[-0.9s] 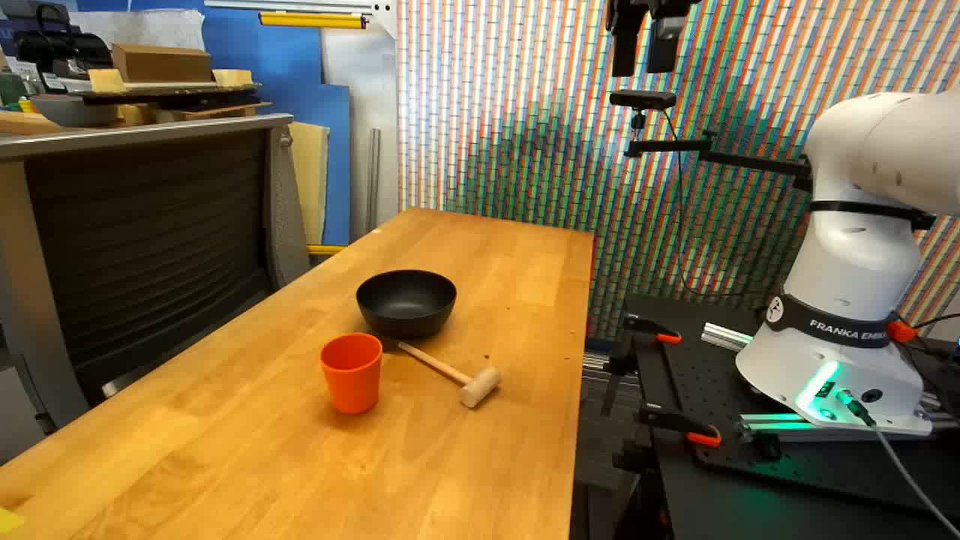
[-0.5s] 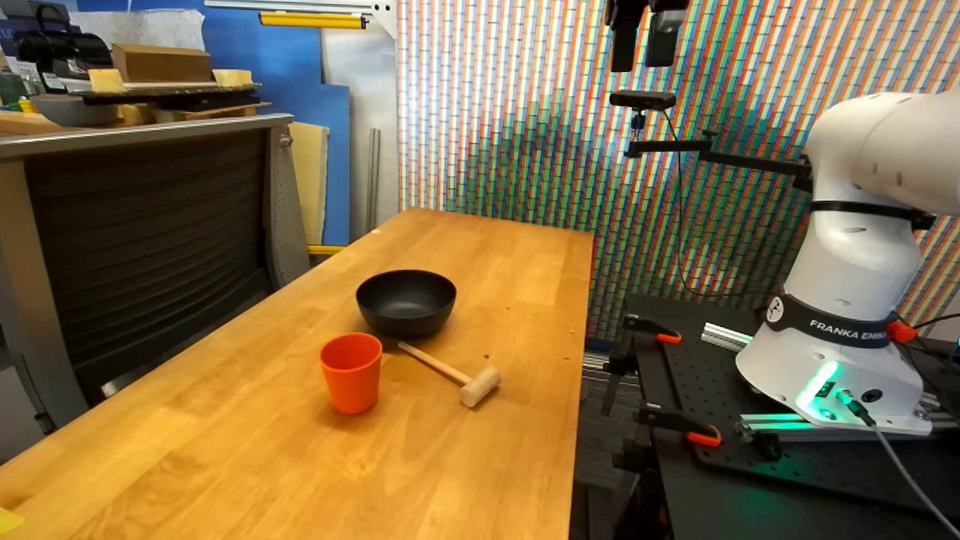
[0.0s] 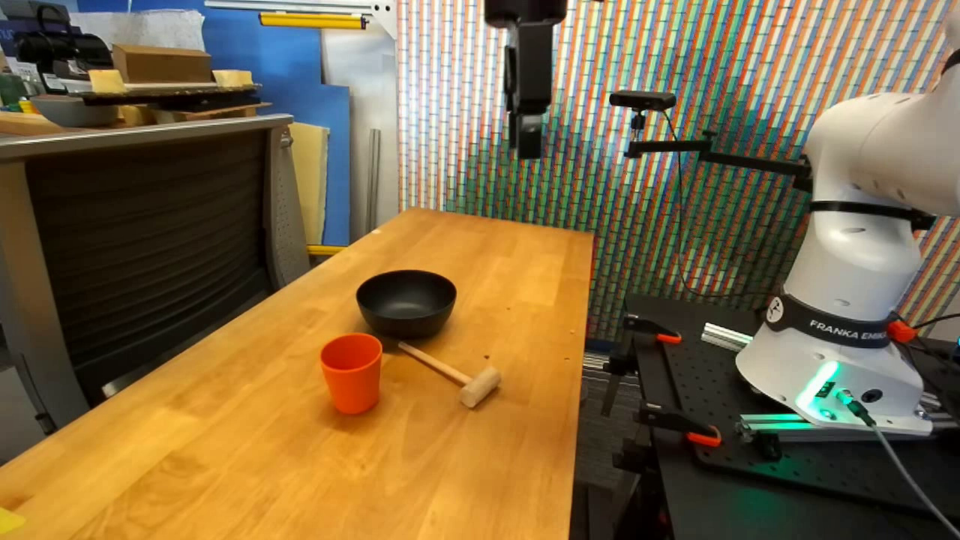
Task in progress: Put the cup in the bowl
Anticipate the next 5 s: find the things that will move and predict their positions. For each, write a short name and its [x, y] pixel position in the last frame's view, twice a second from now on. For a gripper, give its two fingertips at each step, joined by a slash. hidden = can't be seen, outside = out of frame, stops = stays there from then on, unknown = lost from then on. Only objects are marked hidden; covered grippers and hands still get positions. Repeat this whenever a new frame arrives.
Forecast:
orange plastic cup: [351, 372] [351, 372] [351, 372] [351, 372] [351, 372] [351, 375] [337, 349] [364, 274] [391, 224] [400, 261] [410, 297]
gripper: [515, 149]/[525, 160] [418, 234]/[408, 262] [361, 277]/[343, 312] [374, 297]/[357, 334] [377, 329]/[365, 364] [373, 348]/[369, 359] [358, 335]/[357, 338] [358, 208]/[356, 210] [421, 219]/[418, 220] [436, 268]/[433, 269] [436, 283]/[421, 288]

